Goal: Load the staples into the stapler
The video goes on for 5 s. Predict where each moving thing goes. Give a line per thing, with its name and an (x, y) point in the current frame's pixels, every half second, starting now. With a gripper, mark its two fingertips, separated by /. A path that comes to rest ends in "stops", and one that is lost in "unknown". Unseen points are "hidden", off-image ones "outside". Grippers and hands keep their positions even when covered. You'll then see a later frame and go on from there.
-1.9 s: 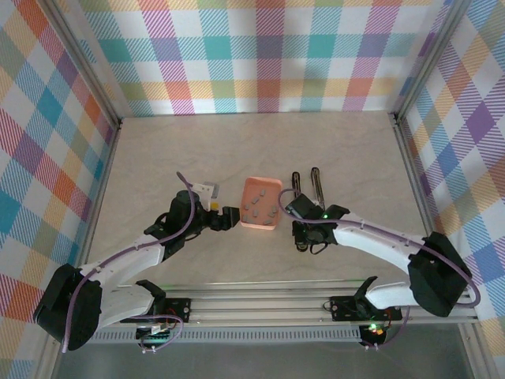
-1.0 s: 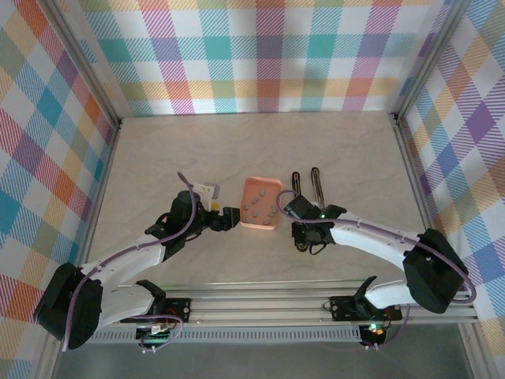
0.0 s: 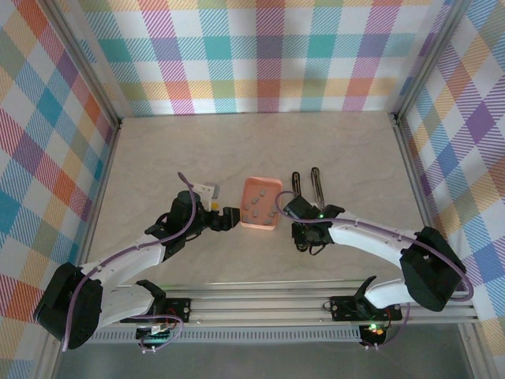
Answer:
robot's left gripper: (219, 206)/(239, 211) (210, 205)/(232, 207) (182, 208)/(203, 200) (180, 208)/(202, 200) (181, 205)/(203, 197) stops
robot's right gripper: (300, 238)/(307, 237) (288, 217)/(297, 217) (258, 198)/(268, 199) (256, 196)/(265, 199) (253, 196)/(261, 199) (253, 198)/(259, 201) (256, 199)/(262, 201) stops

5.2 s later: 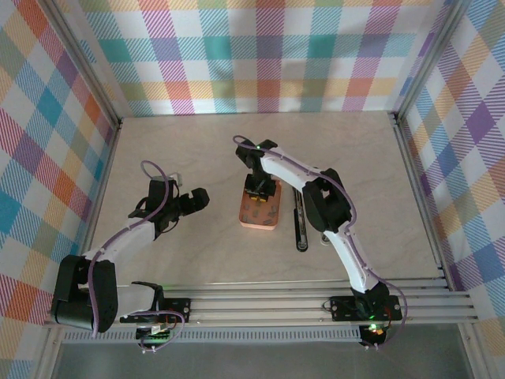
small strip of staples: (257, 200) (261, 196) hidden hidden hidden hidden (343, 243) (336, 240) hidden hidden (319, 234)
robot's left gripper: (183, 204)/(204, 196) (186, 201)/(206, 193) (220, 194)/(243, 194) (239, 192)/(264, 195) (251, 194)/(275, 198) (250, 191)/(273, 194) (246, 191)/(270, 194) (241, 193)/(265, 195) stops
robot's right gripper: (258, 200)/(261, 200) (261, 193)/(264, 194) (292, 196)/(295, 196) (321, 209)/(325, 210) (342, 222)/(346, 223) (347, 234)/(351, 235) (340, 237)/(344, 238) (328, 233)/(331, 233) (327, 222)/(330, 222) (321, 224)/(324, 225) (319, 225)/(322, 226)

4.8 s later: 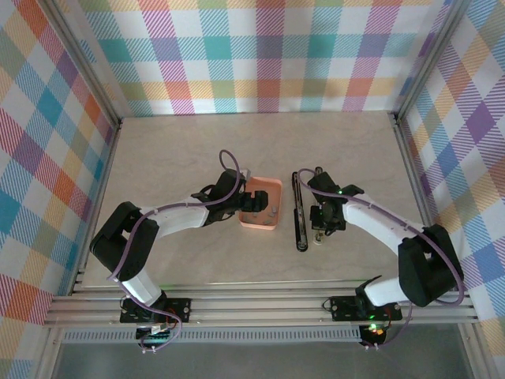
pink plastic tray: (261, 203) (261, 203) (261, 203) (261, 203) (261, 203) (261, 203) (253, 200) (240, 195) (226, 190) stops
robot's left gripper: (240, 197)/(263, 198) (241, 197)/(263, 198) (241, 197)/(264, 198) (241, 197)/(264, 198) (239, 196)/(262, 197) (229, 178)/(251, 175) (223, 178)/(245, 174) (211, 179)/(234, 174) (186, 183)/(211, 176) (187, 189)/(211, 182) (191, 191)/(215, 185)
robot's right gripper: (319, 225)/(323, 225) (319, 227)/(322, 227) (318, 227)/(322, 228) (317, 228)/(323, 228) (316, 223)/(325, 223) (302, 192)/(315, 192) (281, 199)/(294, 202) (261, 210)/(275, 214) (232, 190)/(245, 193) (253, 179)/(268, 179) (288, 188)/(304, 188)

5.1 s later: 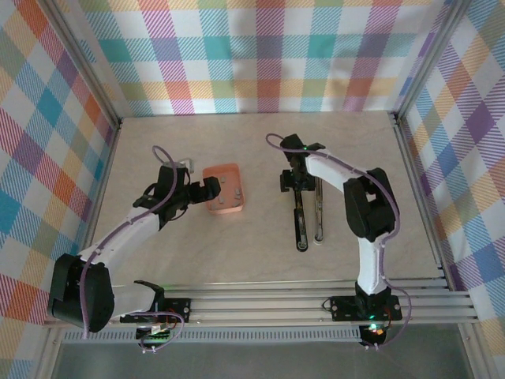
black stapler: (299, 212) (297, 212) (286, 215) (271, 223) (260, 227) (255, 228) (250, 230) (247, 231) (248, 231) (249, 231) (253, 236)
robot's left gripper: (191, 190)/(215, 184) (192, 186)/(216, 180) (204, 176)/(222, 184) (221, 197)/(227, 212) (227, 207)/(230, 221) (227, 216)/(228, 218) (223, 217)/(223, 221) (221, 217)/(222, 222) (223, 216)/(224, 220) (252, 215)/(253, 219) (270, 222)/(272, 226)
robot's right gripper: (288, 189)/(303, 188) (288, 190)/(295, 189) (270, 192)/(273, 190) (246, 216)/(246, 212) (236, 223)/(236, 218) (235, 226)/(236, 215) (267, 215)/(278, 216) (277, 231)/(284, 235) (273, 234)/(276, 236) (269, 233)/(271, 235) (279, 227)/(284, 231)

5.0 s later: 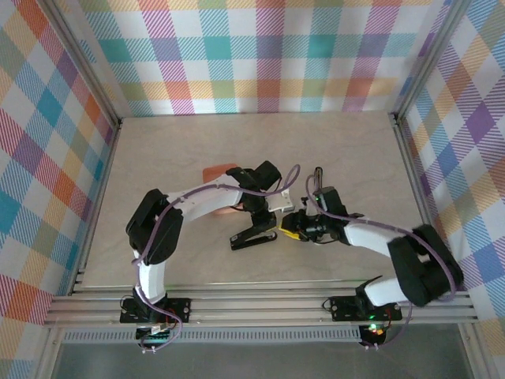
white and black stapler: (319, 206) (319, 206) (319, 206) (320, 208) (312, 221) (304, 227) (302, 227) (302, 212) (297, 208) (291, 202) (287, 203)
small strip of staples: hidden (319, 232) (319, 232) (323, 233) (330, 242) (327, 240) (324, 240) (320, 223) (313, 220) (305, 212) (297, 208)
robot's left gripper: (271, 222)/(272, 226) (278, 226)/(279, 230) (275, 220)/(280, 231) (262, 194)/(271, 206) (253, 189)/(261, 201) (271, 199)/(273, 214) (279, 209)/(279, 214) (284, 192)/(284, 198) (279, 189)/(278, 195) (277, 186)/(276, 192) (292, 189)/(292, 195)
robot's right gripper: (280, 227)/(285, 231) (309, 205)/(321, 212) (310, 182)/(324, 185) (314, 186)/(319, 186) (295, 199)/(299, 196) (285, 217)/(286, 212) (282, 220)/(285, 209) (310, 205)/(322, 207) (317, 215)/(323, 223) (312, 208)/(314, 211) (303, 202)/(305, 205)

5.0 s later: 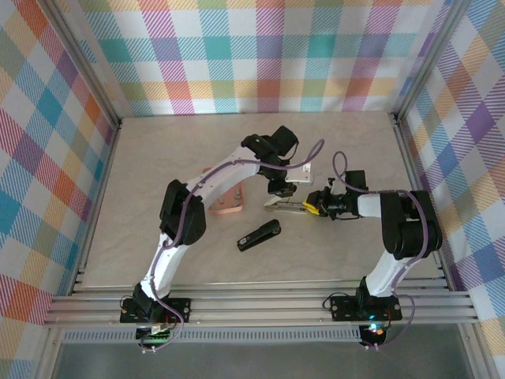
white and black stapler: (286, 203) (299, 203) (304, 203) (302, 205) (301, 206) (301, 209) stops
robot's left gripper: (291, 189)/(291, 194) (309, 192)/(309, 198) (315, 194)/(315, 199) (319, 202)/(318, 207) (319, 203)/(318, 208) (318, 203)/(318, 211) (310, 185)/(315, 199) (210, 144)/(237, 157) (154, 199)/(182, 195) (156, 195)/(182, 191) (161, 189)/(187, 187)
robot's right gripper: (303, 202)/(305, 205) (315, 196)/(318, 202) (326, 200)/(330, 208) (330, 207)/(336, 216) (333, 207)/(339, 216) (333, 203)/(340, 212) (337, 192)/(346, 203) (343, 169)/(362, 180) (339, 179)/(362, 182) (330, 183)/(355, 183) (331, 182)/(356, 182)

